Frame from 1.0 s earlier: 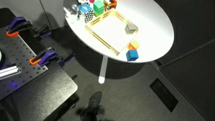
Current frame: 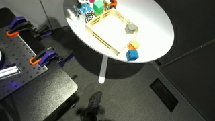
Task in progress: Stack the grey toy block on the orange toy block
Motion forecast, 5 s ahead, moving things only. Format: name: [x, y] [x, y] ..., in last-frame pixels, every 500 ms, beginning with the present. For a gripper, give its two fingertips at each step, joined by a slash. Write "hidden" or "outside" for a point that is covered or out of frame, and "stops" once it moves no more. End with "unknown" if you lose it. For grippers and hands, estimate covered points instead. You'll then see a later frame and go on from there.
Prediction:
black robot gripper: outside outside outside outside outside outside outside [118, 0]/[126, 5] [120, 5]/[128, 15] [126, 11]/[132, 20] [126, 15]/[132, 24]

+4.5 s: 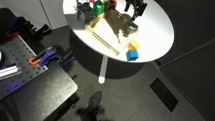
grey toy block: [130, 29] [130, 29] [130, 29] [130, 29] [130, 28] [130, 28] [132, 22] [135, 23] [137, 34] [137, 41] [137, 42]
black robot gripper: [126, 11]/[132, 20] [126, 15]/[132, 24] [126, 19]/[131, 27] [126, 22]/[131, 30] [127, 24]/[131, 31] [128, 26]/[130, 30] [130, 19]/[133, 24] [133, 20]/[136, 25] [135, 31]/[138, 36] [135, 37]/[138, 43] [135, 38]/[138, 44]

